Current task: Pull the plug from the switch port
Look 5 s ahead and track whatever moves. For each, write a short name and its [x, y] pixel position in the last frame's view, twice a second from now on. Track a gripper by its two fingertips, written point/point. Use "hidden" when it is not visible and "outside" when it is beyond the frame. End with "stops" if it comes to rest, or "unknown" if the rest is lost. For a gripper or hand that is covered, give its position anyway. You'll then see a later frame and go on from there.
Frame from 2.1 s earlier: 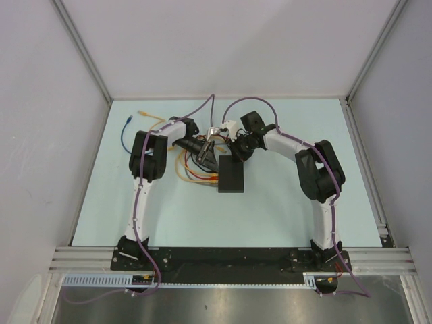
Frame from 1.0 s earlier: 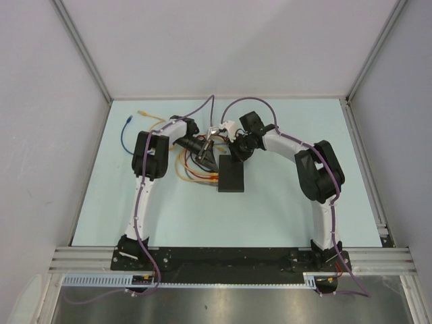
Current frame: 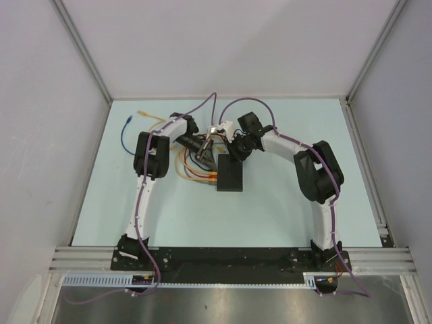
black cable: [205, 149] [205, 149] [205, 147] [204, 145] [204, 141] [198, 124] [173, 111] [166, 109] [175, 123] [178, 126] [180, 126]
robot's left gripper: [216, 169]/[217, 169] [216, 171]/[216, 171] [215, 169]/[215, 169] [211, 161]/[211, 161] [204, 156]/[204, 157] [166, 102]/[166, 102] [150, 55]/[150, 55] [146, 58]/[146, 58] [149, 86]/[157, 88] [184, 101]/[195, 109] [205, 149]/[210, 153]

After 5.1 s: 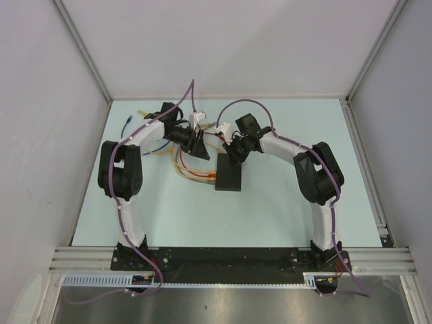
black cable: [181, 126] [182, 125] [184, 126] [185, 126] [186, 127] [187, 128] [187, 129] [188, 129] [188, 130] [188, 131] [188, 134]
robot's left gripper: [205, 155]/[210, 158] [208, 166]/[213, 168] [215, 167]/[219, 167] [209, 160]/[213, 160] [203, 158]/[207, 158] [206, 169]/[208, 169] [209, 172]/[211, 171] [210, 173]/[211, 173] [211, 171]/[211, 171] [211, 169]/[211, 169] [210, 175]/[210, 175]
robot's right gripper: [231, 162]/[231, 162] [244, 169]/[244, 169] [240, 172]/[240, 172] [237, 166]/[237, 166] [228, 168]/[228, 168] [224, 168]/[224, 168] stops

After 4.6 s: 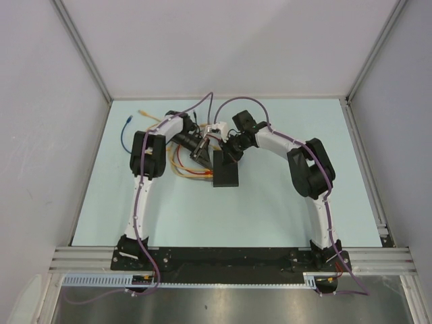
yellow ethernet cable: [186, 148] [184, 152] [181, 151] [169, 137] [165, 146] [166, 150] stops
yellow ethernet cable: [154, 132] [154, 132] [154, 132] [145, 128] [142, 124] stops
robot's left gripper: [212, 169]/[212, 169] [210, 175]/[210, 175] [205, 174]/[205, 174] [190, 134]/[190, 134] [162, 165]/[163, 166] [178, 156]/[182, 160] [201, 175]/[204, 177] [210, 175]/[214, 176] [220, 166]/[223, 165] [215, 168]/[217, 168] [218, 173]/[220, 173]
robot's right gripper: [223, 165]/[223, 165] [222, 166]/[222, 166] [222, 166]/[222, 166] [222, 166]/[222, 166] [222, 165]/[222, 165] [222, 165]/[222, 165] [230, 166]/[230, 166] [230, 173]/[230, 173] stops

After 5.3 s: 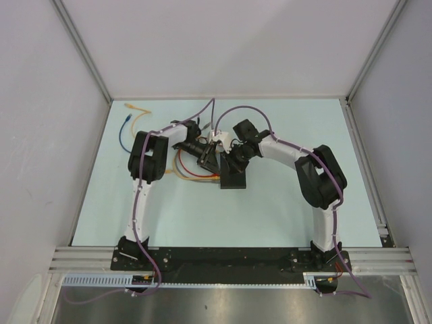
robot's left gripper: [220, 174]/[221, 174] [220, 175]/[221, 174] [219, 176]/[220, 176] [219, 176]/[219, 176] [219, 179]/[219, 179] [219, 177]/[219, 177] [218, 178]/[218, 178] [213, 180]/[213, 180] [208, 170]/[209, 171] [178, 151]/[184, 153] [178, 160]/[184, 161]

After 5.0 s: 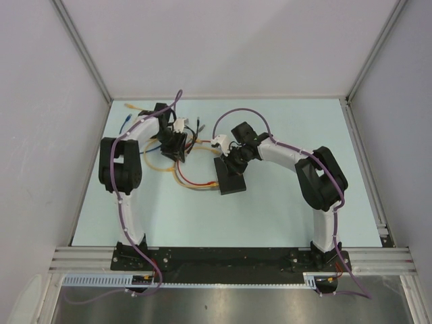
black network switch: [230, 175] [230, 175] [230, 175] [230, 175] [230, 175] [230, 175] [231, 174] [238, 173] stops
black cable: [185, 137] [185, 137] [190, 136] [185, 127] [189, 131] [195, 135] stops
red ethernet cable: [194, 162] [196, 162] [190, 151] [160, 134] [163, 136] [174, 148] stops
yellow ethernet cable: [169, 148] [169, 148] [173, 147] [176, 145] stops
robot's left gripper: [178, 161]/[184, 161] [183, 165]/[183, 165] [176, 142]/[176, 142] [141, 126]/[141, 126] [136, 125]/[148, 129] [188, 144]/[197, 150] [216, 173]/[216, 173] [223, 163]/[226, 164] [217, 170]/[220, 170] [221, 177]/[223, 176] [224, 180]/[226, 180]
robot's right gripper: [229, 176]/[229, 176] [229, 175]/[229, 175] [231, 168]/[231, 168] [233, 166]/[233, 166] [233, 166]/[233, 166] [232, 166]/[232, 166] [236, 168]/[236, 168] [239, 170]/[239, 170] stops

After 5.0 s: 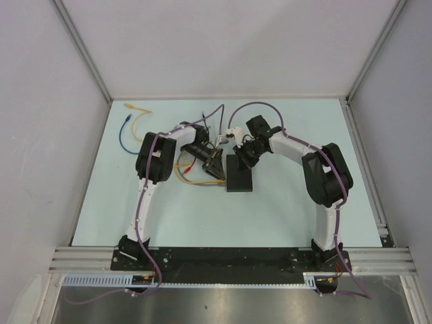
yellow ethernet cable: [196, 167] [196, 167] [196, 167] [196, 167] [196, 166] [196, 165] [194, 162] [185, 156] [172, 147] [162, 144] [162, 149]
robot's left gripper: [224, 180]/[226, 179] [225, 181]/[226, 180] [225, 181]/[226, 181] [225, 181]/[226, 181] [224, 178]/[224, 178] [223, 177]/[223, 177] [221, 176]/[221, 175] [207, 171]/[207, 171] [181, 137]/[182, 137] [151, 123]/[158, 127] [173, 117]/[183, 122]

